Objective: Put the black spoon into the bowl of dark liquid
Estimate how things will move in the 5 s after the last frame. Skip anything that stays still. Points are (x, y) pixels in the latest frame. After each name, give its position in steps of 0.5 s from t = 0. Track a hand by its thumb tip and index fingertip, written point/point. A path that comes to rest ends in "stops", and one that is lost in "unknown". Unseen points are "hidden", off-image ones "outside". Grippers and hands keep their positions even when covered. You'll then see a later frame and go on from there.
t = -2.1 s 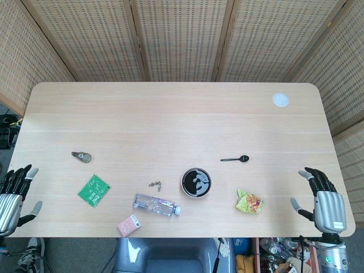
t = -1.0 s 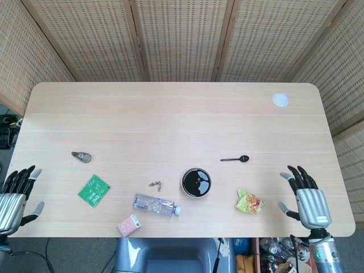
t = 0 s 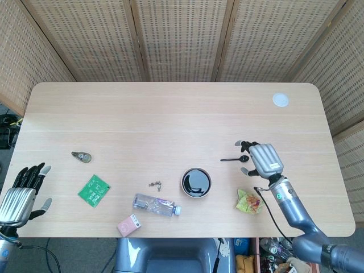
black plastic spoon: (235, 159) (235, 159) (235, 159) (235, 159) (235, 159) (235, 159) (235, 159) (234, 158) (234, 158) (230, 158) (225, 159)
right robot hand: (242, 169)/(235, 144) (232, 160)/(230, 148) (226, 160)/(224, 151) (224, 159)/(224, 153) (225, 159)/(224, 155) (226, 160)/(225, 156) (226, 161)/(225, 157) (226, 161)/(226, 157) (226, 161)/(225, 157) (224, 161)/(223, 157) (219, 162)/(217, 158)

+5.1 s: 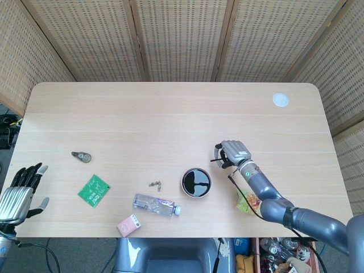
black plastic spoon: (224, 159) (212, 169) (200, 176) (193, 180) (191, 180) (194, 182) stops
left robot hand: (48, 198)/(47, 166) (48, 197)/(48, 165) (44, 194)/(43, 162) (40, 187)/(39, 154) (41, 189)/(40, 156) (41, 191)/(40, 158) (42, 191)/(41, 158) (41, 191)/(39, 158) stops
right robot hand: (218, 162)/(216, 158) (205, 169)/(204, 165) (191, 176)/(191, 171) (185, 179)/(183, 174) (183, 179)/(182, 175) (186, 180)/(185, 176) (190, 182)/(189, 178) (188, 183)/(187, 179) (190, 181)/(189, 176) (188, 184)/(187, 180) (189, 181)/(188, 177)

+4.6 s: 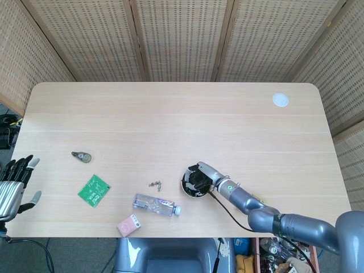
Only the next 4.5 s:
black plastic spoon: (193, 184) (197, 181) (201, 182) (199, 182) (198, 183) (199, 185) (196, 188) (192, 190) stops
right robot hand: (187, 184)/(186, 180) (189, 180)/(189, 176) (196, 180)/(196, 176) (194, 180)/(193, 176) (192, 180)/(192, 177) (194, 182)/(194, 179) (194, 184)/(193, 180) (194, 184)/(194, 176) (205, 178)/(206, 165) (220, 173)/(221, 160)

